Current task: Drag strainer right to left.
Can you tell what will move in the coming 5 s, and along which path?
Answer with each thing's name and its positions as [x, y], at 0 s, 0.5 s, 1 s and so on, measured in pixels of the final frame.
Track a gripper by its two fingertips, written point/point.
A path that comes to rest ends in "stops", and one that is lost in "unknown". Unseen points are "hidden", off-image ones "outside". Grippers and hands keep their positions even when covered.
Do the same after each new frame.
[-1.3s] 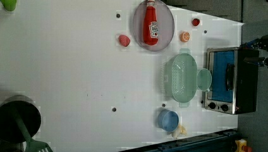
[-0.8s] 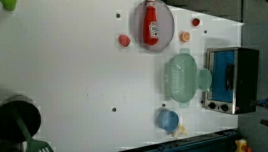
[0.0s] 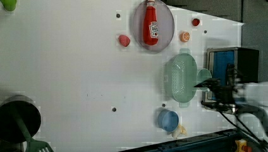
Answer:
green oval strainer: [181, 78] [181, 78] [177, 80] [175, 81] [171, 81] [161, 82] [150, 80] [139, 79] [128, 78] [117, 80] [109, 82]
black robot gripper: [194, 87]/[201, 103] [177, 72]/[181, 89] [166, 75]/[170, 92] [163, 74]/[166, 91] [162, 73]/[164, 90] [150, 74]/[152, 92] [138, 73]/[140, 91] [126, 71]/[127, 90] [114, 70]/[115, 89] [101, 71]/[102, 91] [92, 72]/[94, 93]

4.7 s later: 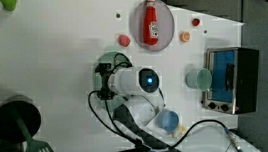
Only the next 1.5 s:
green oval strainer: [112, 81] [107, 82] [103, 82] [102, 81]
black robot gripper: [95, 71]/[97, 92] [90, 72]/[92, 93] [85, 71]/[86, 93] [108, 75]/[115, 96]

